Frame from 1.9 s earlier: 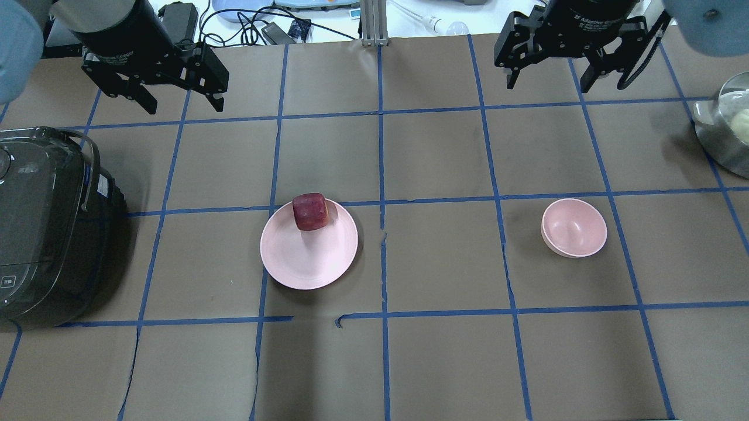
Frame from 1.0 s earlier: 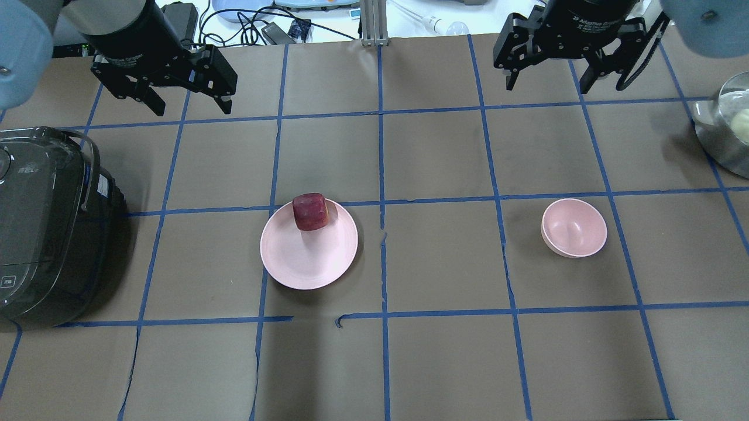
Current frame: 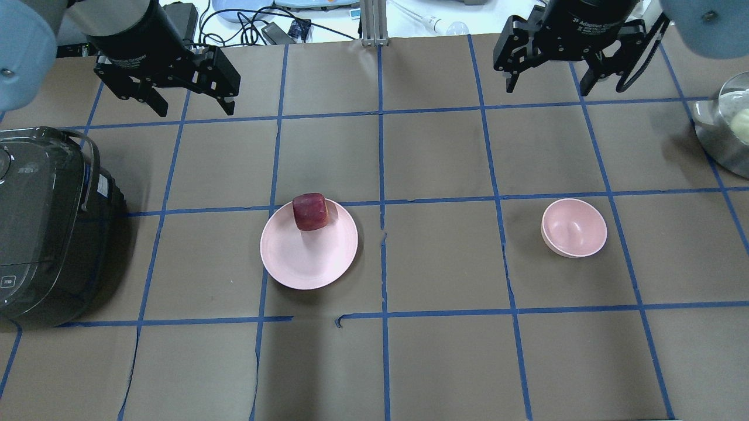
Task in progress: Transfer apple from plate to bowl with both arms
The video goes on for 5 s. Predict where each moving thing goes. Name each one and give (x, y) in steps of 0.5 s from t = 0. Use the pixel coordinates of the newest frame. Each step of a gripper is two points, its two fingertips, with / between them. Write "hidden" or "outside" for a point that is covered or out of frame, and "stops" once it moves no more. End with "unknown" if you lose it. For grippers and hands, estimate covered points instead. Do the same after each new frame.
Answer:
red apple: (310, 212) (310, 212) (310, 212) (310, 212) (310, 212) (310, 212) (310, 212) (310, 212) (310, 212) (308, 204) (306, 197)
small pink bowl: (573, 228) (573, 228) (573, 228) (573, 228) (573, 228) (573, 228) (573, 226) (572, 224) (571, 222) (527, 217) (483, 212)
robot's left gripper: (169, 112)/(230, 110) (168, 112)/(229, 109) (168, 113)/(229, 110) (170, 113)/(231, 111) (214, 135)/(268, 128) (276, 168)/(321, 158) (286, 202)/(328, 193) (291, 217)/(331, 210) (295, 219)/(331, 212) (297, 213)/(328, 208) (295, 204)/(327, 198)
robot's right gripper: (512, 86)/(579, 90) (512, 86)/(579, 91) (512, 88)/(579, 92) (512, 89)/(579, 93) (549, 108)/(612, 110) (580, 174)/(630, 175) (569, 221)/(611, 222) (583, 229)/(596, 229) (591, 223)/(595, 223) (578, 199)/(580, 199) (513, 201)/(515, 201)

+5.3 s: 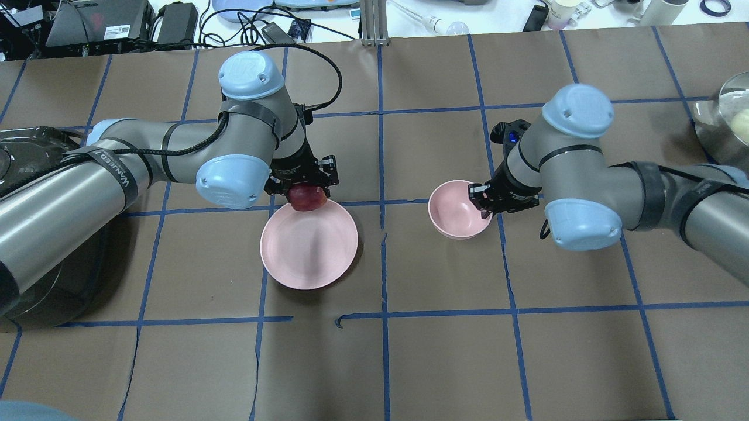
red apple: (305, 193) (304, 191) (338, 197) (386, 200) (425, 208) (451, 213) (454, 223) (452, 228) stops
small pink bowl: (460, 209) (450, 226) stops
robot's left gripper: (294, 199)/(326, 193) (293, 197)/(326, 191) (325, 201)/(358, 195) (373, 205)/(408, 198) (418, 214)/(453, 203) (437, 218)/(471, 207) (440, 230)/(473, 221) (429, 230)/(472, 218) (404, 201)/(448, 190) (299, 155)/(346, 149) (207, 118)/(265, 115)
robot's right gripper: (485, 212)/(488, 212) (472, 230)/(475, 231) (465, 210)/(495, 213) (511, 155)/(560, 159) (559, 121)/(621, 126) (525, 97)/(591, 102) stops

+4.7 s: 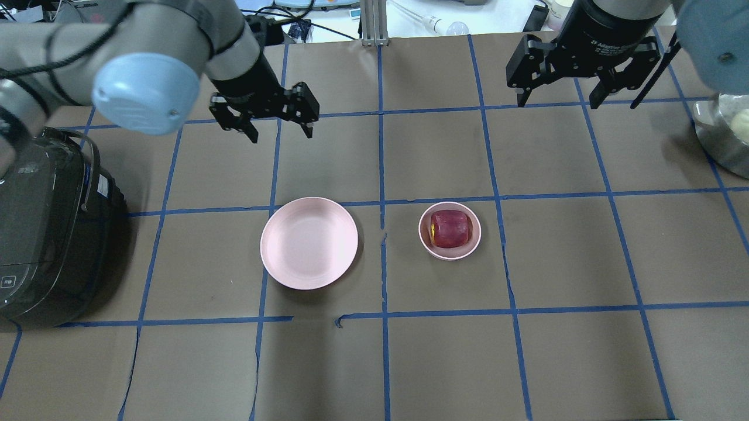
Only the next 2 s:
robot's left gripper: (254, 137)/(305, 131) (184, 120)/(246, 118) (167, 138)/(231, 140) (158, 132)/(221, 131) (157, 129)/(221, 127)

